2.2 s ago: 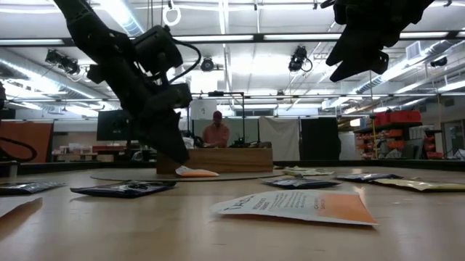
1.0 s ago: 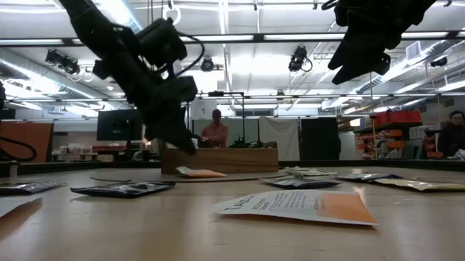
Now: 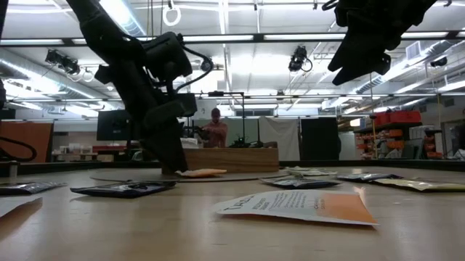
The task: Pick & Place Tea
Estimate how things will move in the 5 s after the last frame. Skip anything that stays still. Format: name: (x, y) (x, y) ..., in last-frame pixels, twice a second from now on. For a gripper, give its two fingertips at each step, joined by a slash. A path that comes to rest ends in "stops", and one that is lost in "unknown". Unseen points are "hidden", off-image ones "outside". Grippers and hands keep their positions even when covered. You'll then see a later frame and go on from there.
robot's left gripper: (180, 174)/(185, 171) (183, 177)/(186, 176) (186, 172)/(186, 172) (206, 144)/(206, 143) (205, 153)/(203, 150) (215, 154)/(214, 151) (209, 164)/(205, 162) (212, 162)/(206, 160) (214, 166)/(209, 166) (203, 174)/(198, 174) (209, 172)/(209, 172)
robot's right gripper: (330, 70)/(334, 83) (330, 71)/(334, 84) (330, 78)/(335, 89) (330, 78)/(335, 89) (330, 78)/(335, 89) (330, 77)/(335, 90) (329, 77)/(335, 90) (328, 85)/(334, 96) stops

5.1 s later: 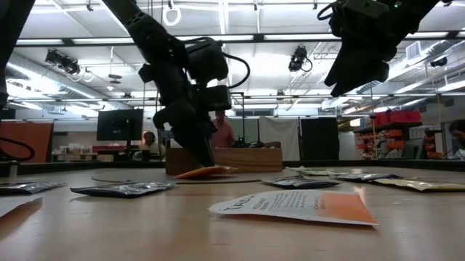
white and orange Tazo tea packet: (205, 172) (209, 147) (213, 123) (226, 97) (196, 112) (187, 125) (185, 136) (185, 146) (185, 151) stops
robot's left gripper: (212, 168)/(212, 168) (229, 126)/(229, 126) (212, 101)/(212, 101) (227, 67)/(227, 67) (181, 98)/(181, 98) (181, 105)/(181, 105) (180, 118)/(180, 118) (178, 132)/(178, 132) (177, 136)/(179, 135) (180, 129)/(187, 124) (208, 89)/(214, 77)
robot's right gripper: (326, 85)/(332, 95) (322, 80)/(329, 90) (324, 72)/(331, 80) stops

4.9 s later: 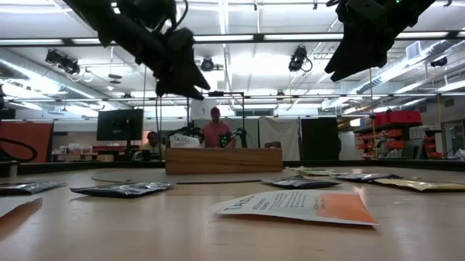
white and orange Tazo tea packet: (298, 206) (298, 206) (298, 206) (298, 206) (298, 206) (297, 205) (296, 204) (286, 205) (275, 207) (270, 206) (281, 198)
robot's left gripper: (204, 97)/(210, 87) (212, 72)/(214, 53) (225, 83)/(224, 60) (265, 106)/(263, 84) (254, 159)/(248, 148) (255, 180)/(249, 175) (247, 214)/(239, 218) (243, 200)/(243, 200) (248, 160)/(247, 160) (243, 179)/(223, 179) (234, 218)/(219, 227)
robot's right gripper: (326, 72)/(331, 80) (325, 71)/(331, 79) (325, 70)/(331, 79) (326, 71)/(332, 81) (326, 72)/(333, 81) (332, 61)/(336, 76) (340, 63)/(345, 78) (340, 63)/(345, 78) (340, 64)/(345, 78) (340, 64)/(345, 79) (342, 67)/(347, 81)

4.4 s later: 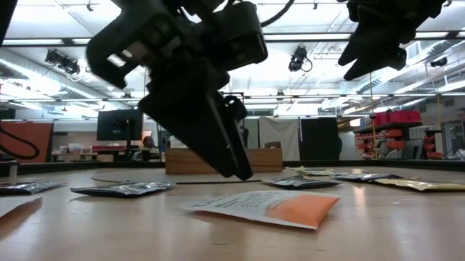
white and orange Tazo tea packet: (267, 207) (279, 199) (280, 188) (243, 162) (205, 137) (193, 120) (190, 123) (185, 135) (182, 141) (185, 143) (185, 146)
robot's left gripper: (245, 175)/(230, 171) (236, 216)/(219, 227) (238, 208)/(237, 208) (218, 148)/(218, 148) (192, 117)/(192, 117) (189, 103)/(189, 103) (184, 108)/(184, 108) (183, 127)/(183, 127) (182, 125)/(182, 125) (187, 126)/(187, 126) (190, 126)/(186, 127)

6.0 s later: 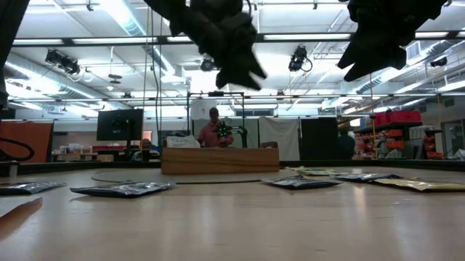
white and orange Tazo tea packet: (4, 207) (4, 207) (4, 207) (4, 207) (4, 207) (4, 207) (4, 207) (4, 207) (4, 207) (5, 208) (23, 193)
robot's left gripper: (260, 86)/(265, 74) (290, 41)/(296, 23) (292, 18)/outside (237, 51)/(237, 19) (186, 96)/(185, 63) (96, 105)/(82, 58) (33, 146)/outside (18, 171)/outside (43, 203)/outside (33, 213)/(18, 213) (49, 192)/(49, 192)
robot's right gripper: (339, 68)/(345, 80) (339, 68)/(345, 79) (337, 65)/(343, 78) (338, 66)/(344, 78) (343, 68)/(346, 79) (344, 68)/(346, 79) (343, 70)/(346, 81) (345, 76)/(349, 85) (347, 78)/(352, 86) (348, 80)/(355, 88) (348, 81)/(355, 89)

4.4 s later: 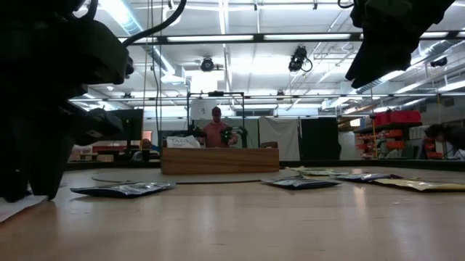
white and orange Tazo tea packet: (4, 207) (19, 197) (41, 178) (83, 151) (126, 125) (155, 115) (182, 109) (182, 116) (180, 123) (183, 132) (187, 140)
robot's left gripper: (38, 210)/(9, 211) (40, 204)/(40, 204) (98, 143)/(98, 143) (101, 111)/(101, 111) (143, 86)/(143, 86) (170, 84)/(170, 84) (188, 87)/(188, 87) (188, 97)/(188, 97) (186, 105)/(186, 105) (186, 117)/(186, 117) (197, 121)/(197, 121)

